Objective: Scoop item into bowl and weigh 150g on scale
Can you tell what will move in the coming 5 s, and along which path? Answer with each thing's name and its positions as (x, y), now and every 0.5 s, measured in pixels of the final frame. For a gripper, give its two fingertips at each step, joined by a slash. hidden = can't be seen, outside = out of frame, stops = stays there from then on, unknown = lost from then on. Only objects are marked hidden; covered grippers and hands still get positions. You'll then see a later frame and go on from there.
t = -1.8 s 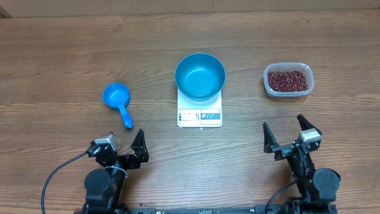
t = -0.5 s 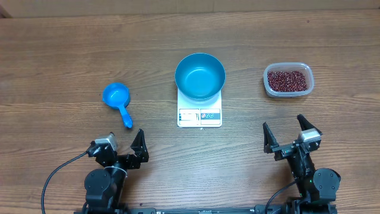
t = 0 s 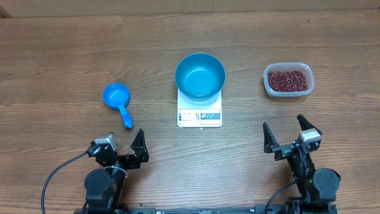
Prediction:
robot's left gripper: (114, 134)/(141, 131) (114, 134)/(141, 131) (116, 134)/(143, 132) (109, 129)/(140, 129) (105, 98)/(140, 98) (110, 84)/(141, 85) (130, 97)/(130, 97) (122, 122)/(135, 116) (120, 119)/(133, 114) (118, 115)/(132, 111) (119, 111)/(128, 109)

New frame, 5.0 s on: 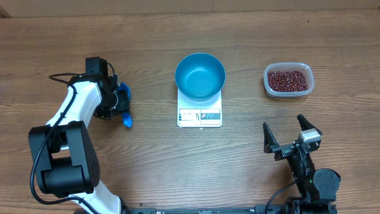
blue measuring scoop: (119, 100) (120, 100) (116, 86) (119, 67) (123, 72) (132, 74) (143, 68) (170, 57) (192, 62) (193, 62) (198, 62)
robot's left gripper: (119, 111)/(128, 109) (122, 111)/(126, 110) (118, 99)/(121, 98) (122, 80)/(126, 78) (126, 85)/(129, 82) (135, 86)/(138, 84) (148, 82)/(151, 80) (175, 71)/(178, 69) (194, 77)/(197, 75) (196, 76)/(199, 74) (202, 74)/(205, 72)
robot's right gripper: (266, 124)/(298, 116) (266, 124)/(298, 116) (266, 124)/(298, 116) (266, 124)/(298, 116) (263, 126)/(294, 116) (273, 120)/(307, 106) (281, 83)/(314, 76) (250, 93)/(265, 79) (202, 106)/(209, 100) (200, 92)/(206, 92) (201, 90)/(205, 91)

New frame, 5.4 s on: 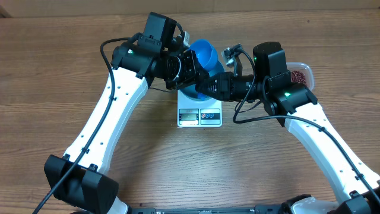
blue measuring scoop: (202, 63) (202, 62) (202, 59) (206, 59) (216, 64) (251, 57) (273, 55) (284, 56) (287, 55) stops
robot's left gripper: (204, 77)/(207, 76) (204, 77)/(207, 75) (195, 79)/(214, 70) (187, 67)/(207, 58) (175, 60)/(188, 50) (150, 83)/(171, 82) (167, 104)/(190, 106) (188, 117)/(188, 117) (203, 122)/(203, 122) (203, 123)/(203, 123) (204, 117)/(204, 117)
robot's right gripper: (198, 88)/(200, 89) (200, 91)/(201, 91) (199, 88)/(199, 88) (205, 88)/(205, 88) (211, 92)/(211, 92) (239, 85)/(239, 85) (264, 82)/(264, 82) (270, 83)/(270, 83) (273, 83)/(273, 83) stops

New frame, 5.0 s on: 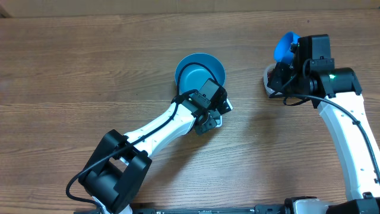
robot's left gripper: (204, 117)/(204, 117) (204, 116)/(204, 116) (204, 115)/(204, 115) (204, 116)/(204, 116) (203, 115)/(203, 115) (204, 115)/(204, 115) (204, 114)/(204, 114) (204, 113)/(204, 113) (181, 111)/(181, 111) (181, 125)/(181, 125) (176, 126)/(186, 130)

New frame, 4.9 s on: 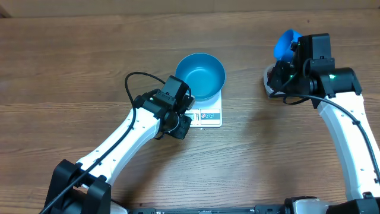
blue measuring scoop: (287, 52) (288, 55) (290, 64) (294, 74) (294, 74) (294, 74) (294, 74) (294, 75) (295, 76) (296, 78) (293, 80)
robot's left gripper: (177, 127)/(184, 130) (165, 121)/(190, 133) stops
robot's right gripper: (272, 79)/(272, 79) (272, 78)/(273, 78) (269, 77)/(276, 80) (273, 74)/(285, 78) (347, 40)/(362, 52) (349, 60)/(356, 74) (330, 62)/(333, 76) (315, 66)/(314, 78) (318, 67)/(318, 72) (326, 76)/(326, 79) (316, 81)/(317, 83)

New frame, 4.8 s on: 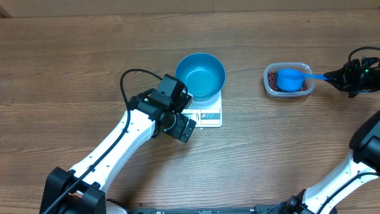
blue measuring scoop: (294, 79) (290, 81) (288, 81) (288, 81) (288, 81) (288, 81) (286, 80) (288, 78) stops
robot's right gripper: (324, 77)/(325, 79) (316, 83)/(319, 89) (324, 75)/(332, 85) (319, 82)/(332, 81) (318, 41)/(328, 36) (299, 60)/(299, 60) (285, 84)/(285, 84) (282, 75)/(282, 75) (315, 53)/(325, 53) (318, 72)/(338, 65) (309, 86)/(320, 79)

